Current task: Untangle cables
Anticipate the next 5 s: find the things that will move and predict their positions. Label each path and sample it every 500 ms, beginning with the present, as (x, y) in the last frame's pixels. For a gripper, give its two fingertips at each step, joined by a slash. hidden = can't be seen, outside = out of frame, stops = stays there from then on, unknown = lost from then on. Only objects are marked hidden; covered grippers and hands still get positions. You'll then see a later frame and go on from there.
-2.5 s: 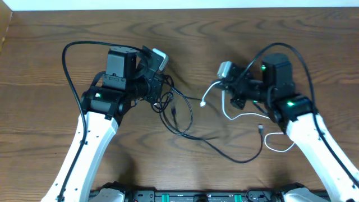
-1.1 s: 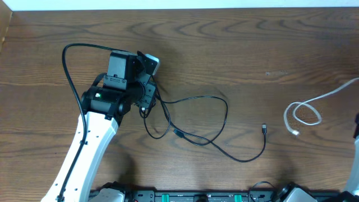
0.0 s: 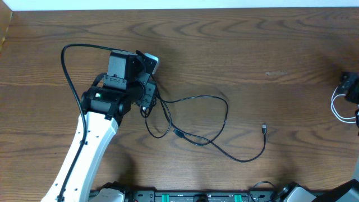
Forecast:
black USB cable: (197, 130) (205, 133) (212, 135) (220, 137) (220, 127) (217, 117) (215, 117) (214, 117) (213, 115) (210, 115) (208, 118)
thick black cable: (186, 114) (197, 115) (207, 116) (218, 117) (220, 111) (218, 102) (215, 101) (212, 102) (211, 99) (207, 98) (204, 100)
robot's left gripper: (148, 83)/(149, 84) (173, 70)/(174, 71) (191, 78)/(192, 79) (207, 86)/(207, 87) (184, 76)/(195, 87) (176, 76)/(187, 86) (185, 70)/(194, 83) (192, 77)/(193, 78) (186, 72)/(186, 73) (179, 72)/(180, 72) (169, 67)/(170, 67)
robot's right gripper: (344, 73)/outside (286, 73)/(306, 72) (230, 88)/(241, 71) (208, 92)/(209, 88) (219, 85)/(219, 85) (223, 71)/(223, 71) (220, 73)/(220, 73) (215, 78)/(215, 78) (222, 77)/(222, 77) (230, 84)/(230, 84) (249, 92)/(249, 92)

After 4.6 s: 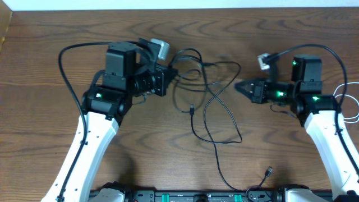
black USB cable: (210, 115) (208, 119) (208, 121) (213, 122) (217, 123) (214, 123) (215, 123) (221, 124) (228, 125) (226, 123) (224, 121)
thick black cable: (206, 98) (204, 101) (204, 104) (211, 104) (218, 102) (216, 101) (217, 101) (223, 99) (231, 97) (228, 99) (225, 101)
robot's left gripper: (176, 70)/(177, 71) (169, 67)/(170, 67) (184, 73)/(185, 74) (198, 77)/(199, 78) (202, 79)/(203, 80) (196, 79)/(197, 80) (195, 79)/(196, 80) (214, 88)/(214, 89) (202, 79)/(203, 81) (183, 78)/(186, 80) (172, 77)/(176, 80)
robot's right gripper: (235, 86)/(235, 86) (249, 90)/(249, 90) (217, 87)/(217, 87) (206, 93)/(207, 92) (240, 96)/(249, 95) (233, 93)/(246, 91) (214, 86)/(229, 79) (220, 89)/(242, 84) (265, 102)/(293, 106) (273, 103)/(302, 109) (262, 100)/(289, 107)

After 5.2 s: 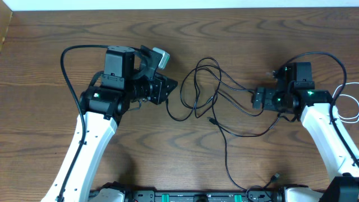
black USB cable: (223, 120) (223, 120) (223, 120) (223, 120) (223, 120) (223, 120) (223, 119) (223, 118) (223, 115) (223, 111) (222, 111)
thick black cable: (223, 102) (223, 102) (223, 102) (223, 102) (223, 102) (223, 102) (224, 102) (224, 101) (235, 80) (237, 79) (228, 91)
robot's left gripper: (168, 78)/(176, 83) (146, 85)/(163, 91) (141, 85)/(164, 92) (138, 85)/(162, 92) (137, 85)/(161, 92) (137, 84)/(161, 91) (137, 84)/(161, 91) (137, 84)/(161, 91) (137, 84)/(161, 91) (155, 77)/(176, 91) (184, 69)/(197, 95)
robot's right gripper: (253, 99)/(280, 104) (248, 99)/(273, 101) (255, 104)/(281, 110) (245, 111)/(268, 120) (251, 109)/(276, 117) (261, 100)/(288, 105) (267, 104)/(290, 103) (275, 100)/(275, 100) (287, 56)/(287, 56) (274, 65)/(274, 65) (249, 80)/(249, 80)

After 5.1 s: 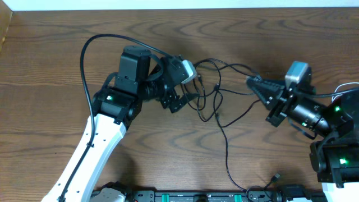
black USB cable: (222, 111) (222, 111) (222, 113) (221, 114) (219, 115) stops
thick black cable: (227, 93) (220, 101) (220, 89) (211, 91) (201, 94) (191, 96) (184, 126) (178, 147) stops
robot's left gripper: (186, 66)/(198, 93) (186, 57)/(198, 83) (200, 66)/(201, 67) (198, 55)/(198, 56) (203, 55)/(204, 57) (212, 48)/(212, 49) (199, 47)/(200, 48) (167, 97)/(178, 107) (161, 117)/(175, 146) (162, 141)/(170, 172) (173, 157)/(177, 188)
robot's right gripper: (245, 83)/(245, 83) (231, 98)/(231, 98) (233, 91)/(233, 91) (234, 80)/(234, 80) (216, 88)/(221, 75) (199, 99)/(202, 83) (193, 95)/(197, 81) (203, 90)/(212, 77) (216, 84)/(230, 69) stops

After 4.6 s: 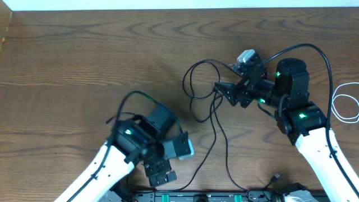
thick black cable: (176, 147) (176, 147) (176, 147) (176, 147) (176, 145) (175, 137) (174, 123) (179, 110) (188, 111) (188, 122) (188, 133)
robot's left gripper: (164, 149)/(171, 179) (172, 159)/(177, 189) (174, 162)/(183, 190) (172, 171)/(182, 196) (177, 183)/(177, 184) (177, 181)/(178, 182) (180, 147)/(180, 147) (188, 102)/(189, 103) (198, 98)/(199, 99) (199, 94)/(200, 95) (181, 124)/(192, 151)
robot's right gripper: (216, 83)/(232, 68) (217, 84)/(233, 69) (217, 84)/(233, 69) (217, 84)/(233, 69) (217, 85)/(233, 69) (218, 85)/(234, 69) (219, 85)/(236, 70) (212, 93)/(228, 73) (208, 92)/(222, 65) (198, 107)/(206, 76) (211, 85)/(233, 66)

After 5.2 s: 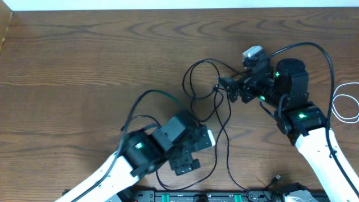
thick black cable: (188, 137) (188, 137) (188, 137) (188, 137) (187, 135) (171, 119) (178, 111) (184, 103) (190, 95) (192, 89) (184, 83)
robot's left gripper: (190, 135)/(198, 162) (200, 149)/(209, 173) (206, 165)/(212, 190) (201, 171)/(207, 196) (204, 180)/(204, 181) (177, 145)/(177, 146) (174, 109)/(175, 110) (176, 93)/(177, 94) (180, 84)/(181, 85) (178, 75)/(179, 75) (158, 64)/(160, 64)
robot's right gripper: (221, 78)/(245, 63) (226, 78)/(251, 66) (227, 78)/(253, 66) (227, 79)/(253, 67) (227, 79)/(253, 67) (227, 79)/(253, 67) (223, 87)/(245, 69) (212, 92)/(225, 65) (206, 107)/(209, 74) (184, 108)/(184, 74) (168, 115)/(169, 81)

